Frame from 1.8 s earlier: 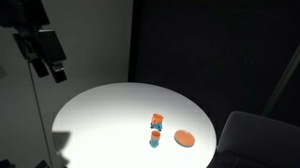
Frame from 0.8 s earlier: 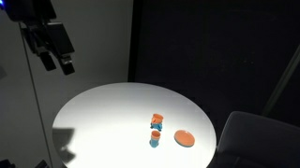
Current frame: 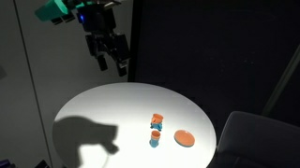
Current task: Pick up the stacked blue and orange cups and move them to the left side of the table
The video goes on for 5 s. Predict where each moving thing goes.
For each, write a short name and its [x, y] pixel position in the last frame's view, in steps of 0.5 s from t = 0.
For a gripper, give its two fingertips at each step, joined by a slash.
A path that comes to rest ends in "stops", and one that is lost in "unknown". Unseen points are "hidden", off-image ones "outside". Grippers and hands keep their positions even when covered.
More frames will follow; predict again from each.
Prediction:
gripper: [122, 76]/[105, 71] [145, 92]/[128, 84] [154, 105]/[136, 95] [147, 106]/[130, 96] [152, 105]/[134, 96] [165, 115]/[147, 106] [170, 124]/[153, 113] [169, 133]/[152, 122] [167, 145]/[151, 133] [165, 144]/[149, 132] [163, 142]/[148, 131]

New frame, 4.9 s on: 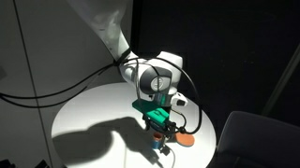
stacked blue and orange cups: [157, 140] [157, 140] [156, 140] [155, 140] [144, 128] [132, 117] [119, 110] [103, 110] [96, 108] stops
gripper: [163, 142]/[148, 131] [164, 143]/[148, 131] [164, 145]/[150, 134] [161, 143]/[153, 138] [162, 125]/[155, 121] [145, 111]/[136, 109] [123, 111]/[114, 110] [104, 111]/[96, 110] [101, 109]/[92, 108] stops

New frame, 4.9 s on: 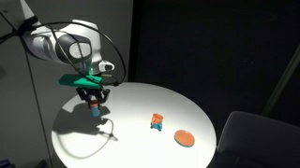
stacked blue and orange cups: [95, 108] [87, 104] [86, 105] [88, 108] [90, 110] stops
gripper: [100, 109]/[91, 108] [91, 105]/[84, 103] [91, 106]/[84, 104] [92, 109]/[86, 107] [94, 111]/[88, 109] [97, 111]/[88, 109] [99, 109]/[86, 106] [98, 100]/[84, 98] [95, 94]/[83, 93] [91, 95]/[79, 92] [85, 97]/[71, 92]

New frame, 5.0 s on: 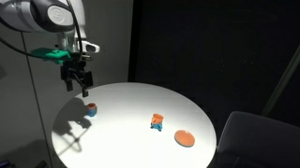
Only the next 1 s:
gripper: [85, 97]/[71, 92] [88, 93]/[73, 87] [91, 91]/[78, 83]

